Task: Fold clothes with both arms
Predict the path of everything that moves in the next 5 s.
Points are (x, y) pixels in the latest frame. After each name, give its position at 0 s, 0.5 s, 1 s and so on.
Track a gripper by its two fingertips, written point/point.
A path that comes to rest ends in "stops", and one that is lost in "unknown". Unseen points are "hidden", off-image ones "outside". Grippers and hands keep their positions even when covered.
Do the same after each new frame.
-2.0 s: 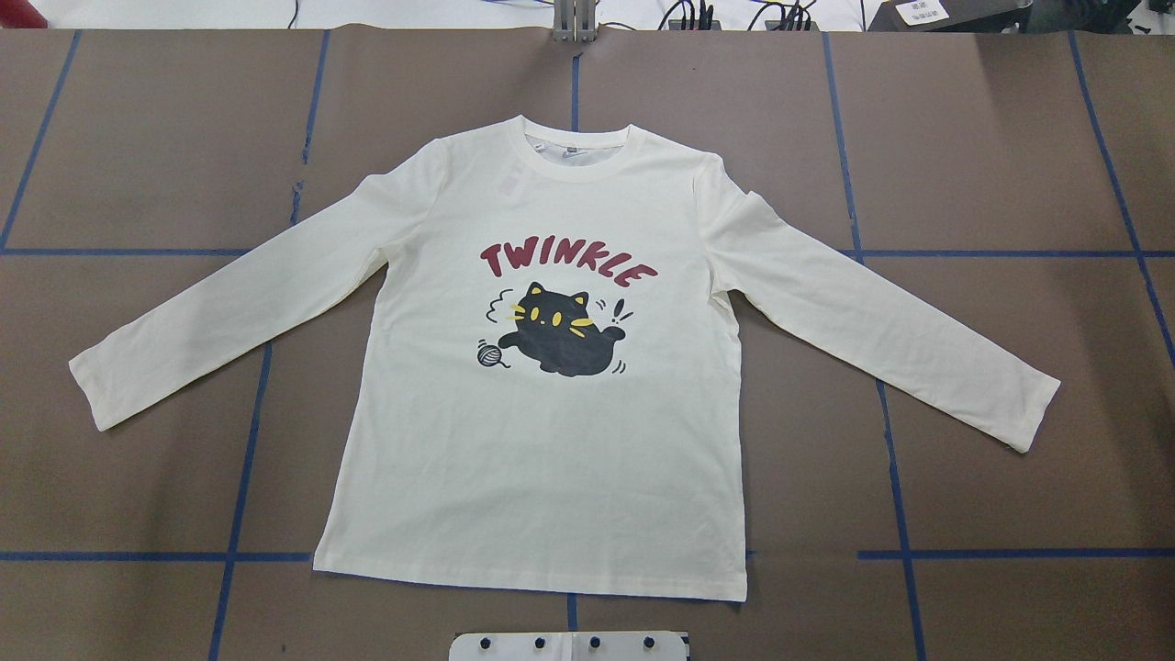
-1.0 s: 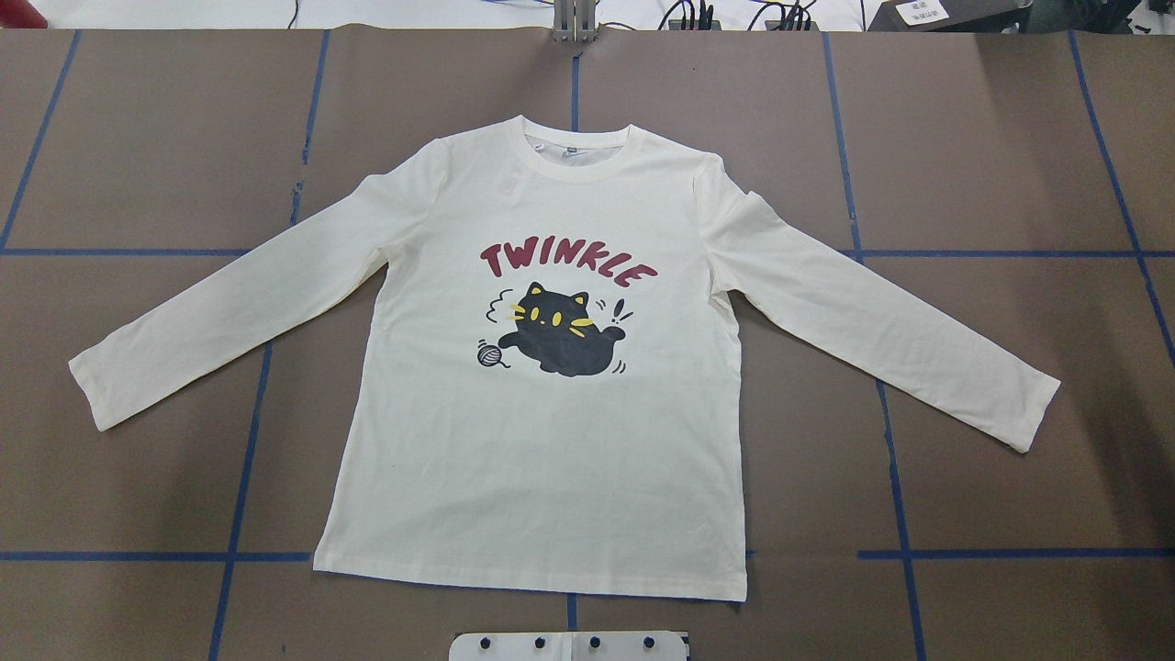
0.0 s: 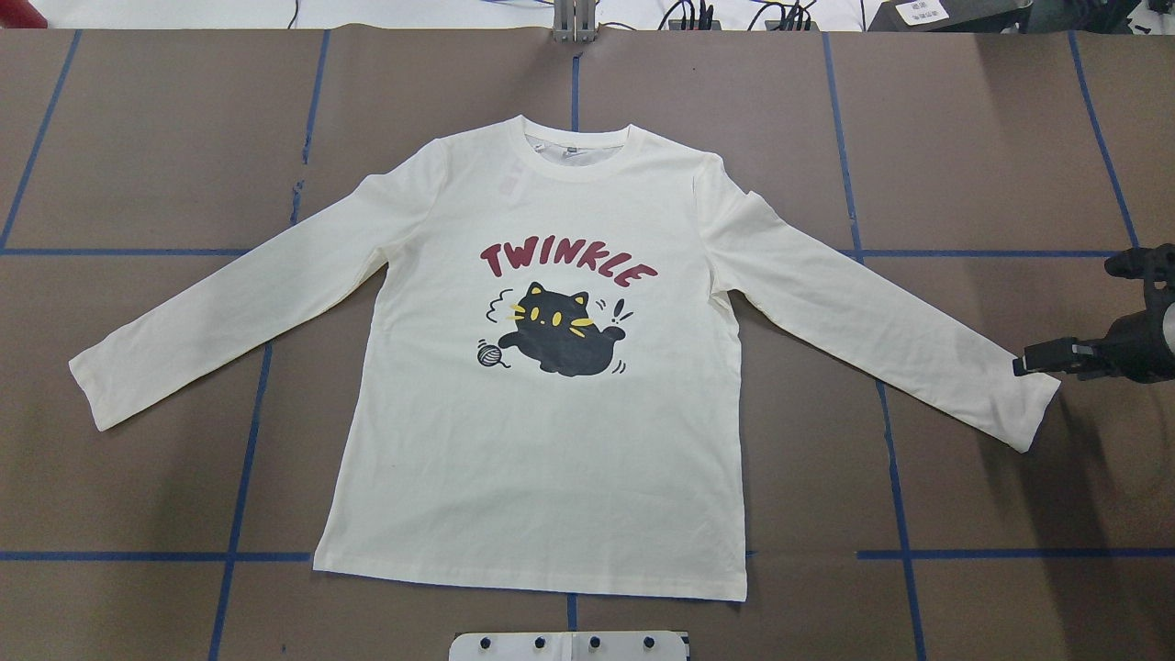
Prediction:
white long-sleeve cat shirt: (556, 356) (556, 356) (556, 356) (556, 356) (556, 356) (553, 356) (541, 355) (528, 351) (517, 351) (514, 358) (514, 361)
robot's right gripper: (1016, 368)/(1076, 371) (1003, 405)/(1065, 406) (1008, 411)/(1067, 412) (1008, 411)/(1054, 412) (1012, 410)/(1027, 410) (1003, 398)/(1003, 398) (894, 307)/(895, 307) (729, 174)/(730, 175) (533, 103)/(534, 103) (458, 181)/(459, 181) (406, 182)/(407, 182)

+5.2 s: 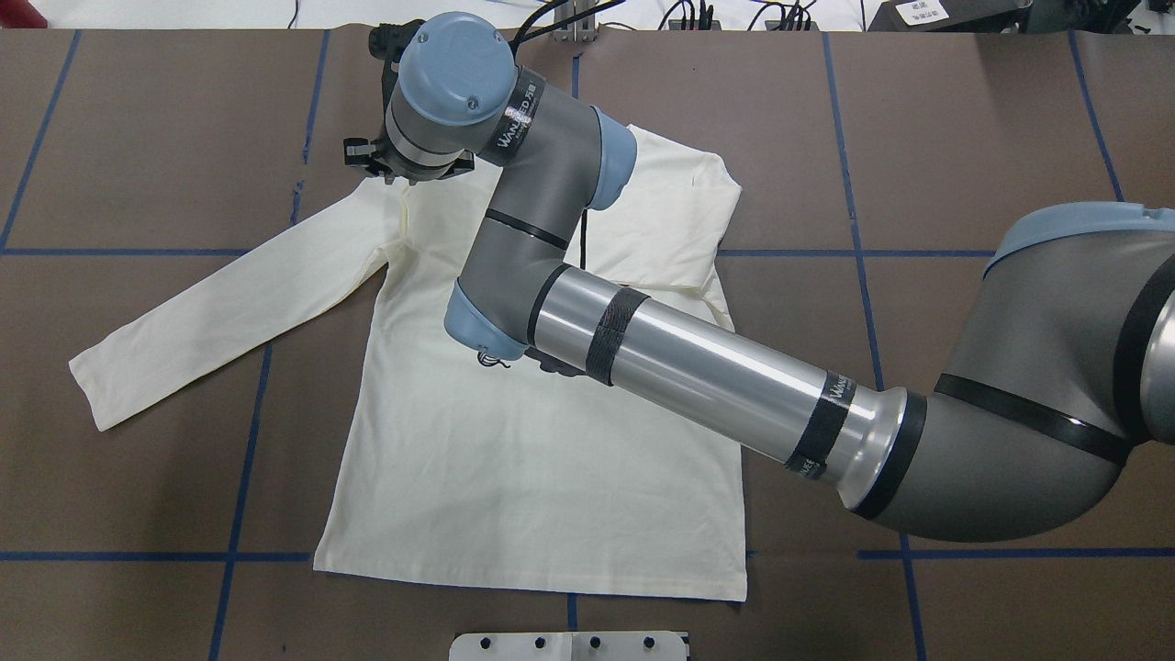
robot's left gripper: outside outside outside outside (41, 393)/(111, 369) (52, 393)/(122, 370) (52, 391)/(121, 369) (59, 400)/(127, 379) (74, 399)/(123, 384) (86, 397)/(117, 388) (111, 387)/(114, 386)
robot's right gripper: (394, 179)/(406, 179) (352, 165)/(423, 173) (457, 148)/(534, 157) (675, 150)/(749, 149) (820, 193)/(893, 179) (859, 219)/(933, 204) stops

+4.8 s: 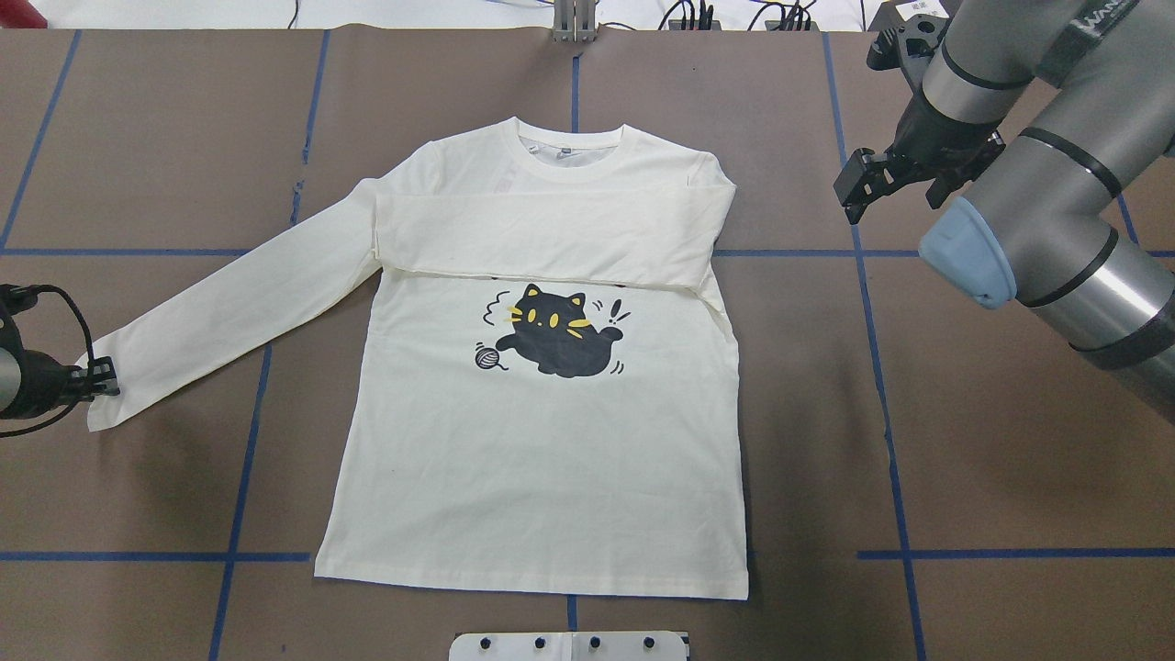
white long-sleeve cat shirt: (512, 362) (513, 362) (520, 362) (530, 362) (543, 362) stops
robot's left gripper: (94, 394)/(117, 387) (122, 388)/(125, 388) (189, 354)/(192, 353) (332, 227)/(335, 226) (454, 88)/(457, 86) (560, 86)/(563, 84) (698, 163)/(707, 155) (683, 192)/(736, 154) (562, 221)/(623, 189) (419, 252)/(490, 239) (334, 261)/(410, 256)
robot's right gripper: (852, 219)/(926, 204) (855, 220)/(929, 205) (868, 228)/(943, 214) (933, 271)/(1008, 258) (967, 287)/(1043, 275) (964, 283)/(1039, 271) (958, 280)/(1033, 269) (943, 273)/(1019, 263) (876, 284)/(950, 282) (767, 380)/(840, 389) (710, 514)/(781, 527)

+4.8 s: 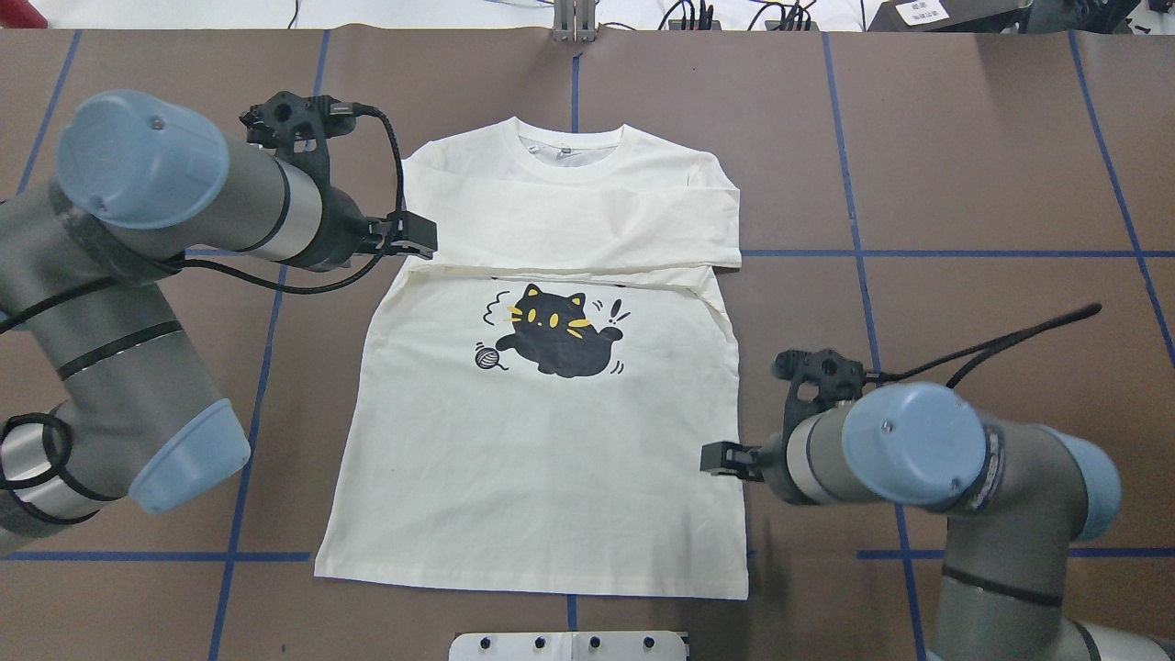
robot's left gripper: (357, 257)/(432, 250) (330, 262)/(406, 258) (329, 262)/(406, 258) (327, 263)/(404, 259) (326, 265)/(402, 260) (325, 266)/(402, 261) (321, 269)/(397, 264) (319, 270)/(395, 265) (319, 270)/(395, 265) (311, 278)/(387, 272) (316, 354)/(388, 335)
robot's right gripper: (722, 458)/(794, 470) (712, 553)/(784, 568) (710, 580)/(780, 596) (723, 587)/(757, 595) (730, 580)/(754, 585) (740, 582)/(750, 584) (734, 583)/(753, 588) (731, 585)/(752, 590) (733, 587)/(748, 591) (738, 582)/(739, 582) (738, 566)/(740, 566)

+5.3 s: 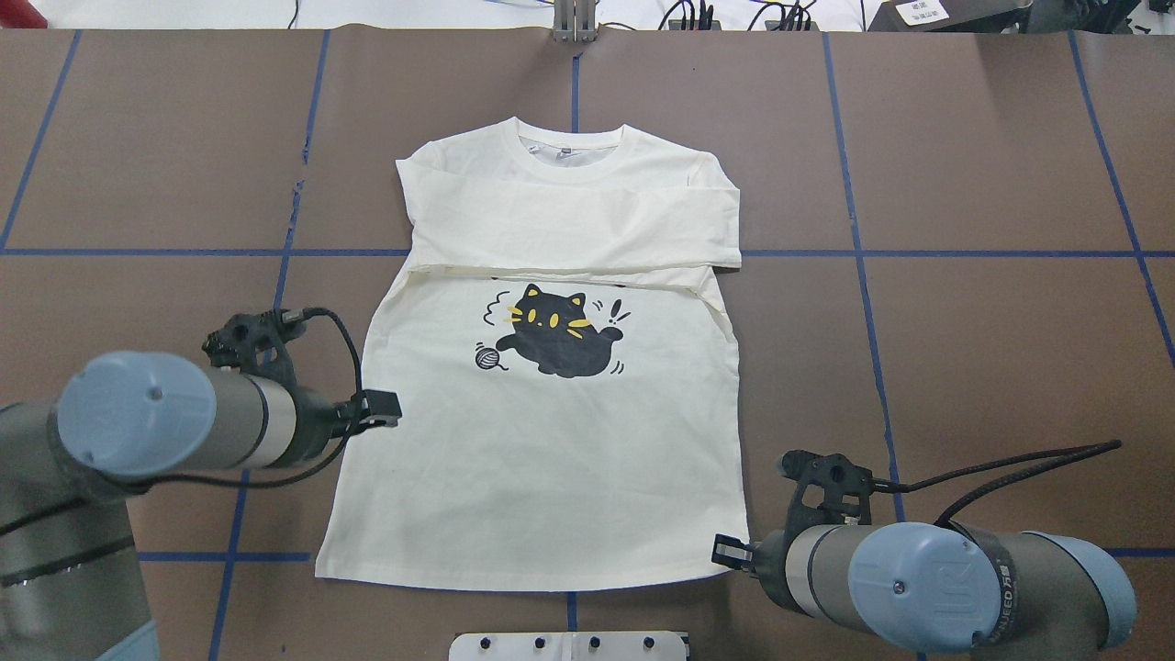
white long-sleeve cat shirt: (547, 367) (547, 367) (547, 367) (547, 367) (547, 367) (547, 367) (547, 367) (547, 367) (552, 368) (564, 379) (572, 410)
robot's left gripper: (322, 447)/(392, 421) (315, 579)/(384, 547) (303, 600)/(369, 569) (294, 583)/(360, 557) (297, 577)/(356, 556) (308, 572)/(348, 558) (318, 568)/(347, 558) (329, 558)/(336, 556) (341, 555)/(343, 554) (362, 568)/(365, 567) (367, 624)/(370, 623)
robot's right gripper: (740, 558)/(742, 558) (733, 553)/(735, 554) (731, 554)/(732, 554) (730, 553)/(731, 553) (730, 551)/(732, 551) (731, 549)/(733, 550) (732, 547)/(734, 547) (733, 546)/(735, 546) (737, 543)/(738, 544) (770, 567)/(772, 567) (810, 635)/(812, 635)

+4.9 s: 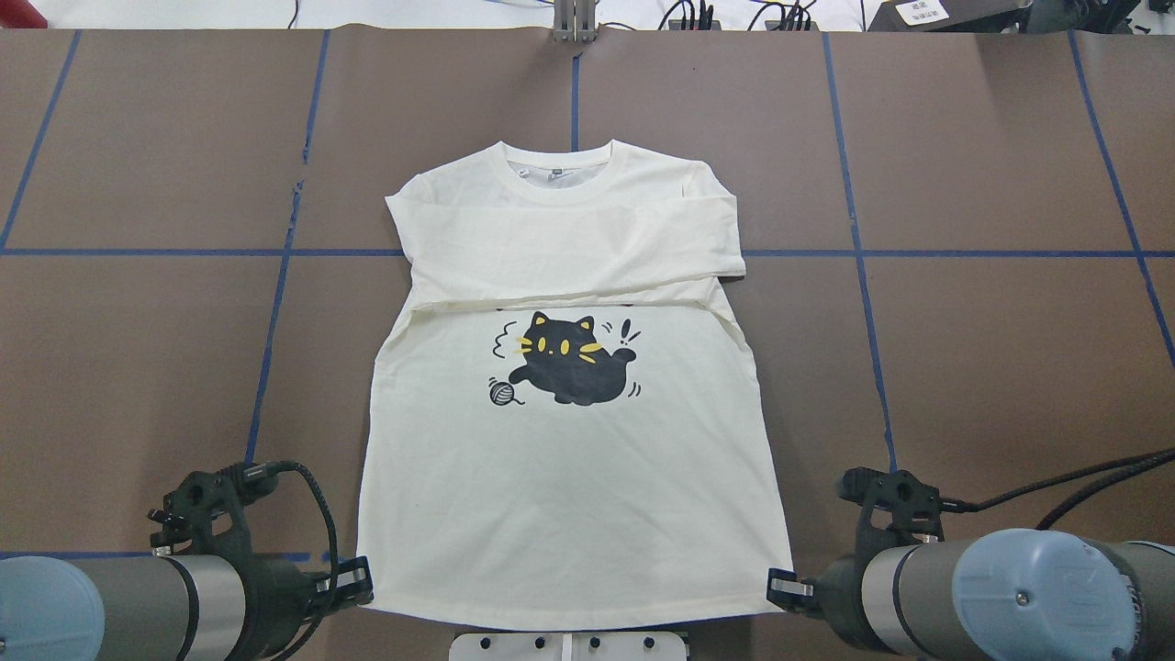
white long-sleeve cat shirt: (569, 398) (580, 445) (573, 432) (577, 384) (574, 339) (570, 318) (572, 305) (571, 299) stops
robot's left gripper: (368, 611)/(370, 611) (345, 649)/(347, 648) (351, 620)/(354, 619) (332, 498)/(335, 498) (353, 356)/(355, 355) (338, 288)/(340, 287) (363, 244)/(365, 243) (383, 224)/(385, 224) (369, 202)/(372, 202) (387, 191)/(388, 190) (384, 190)/(392, 187)
robot's right gripper: (801, 621)/(803, 622) (830, 655)/(832, 655) (777, 546)/(779, 547) (788, 406)/(790, 406) (776, 316)/(777, 317) (773, 232)/(775, 233) (751, 178)/(753, 179) (742, 176)/(743, 176) (740, 182)/(742, 183) (735, 183)/(736, 184) (710, 189)/(734, 199)

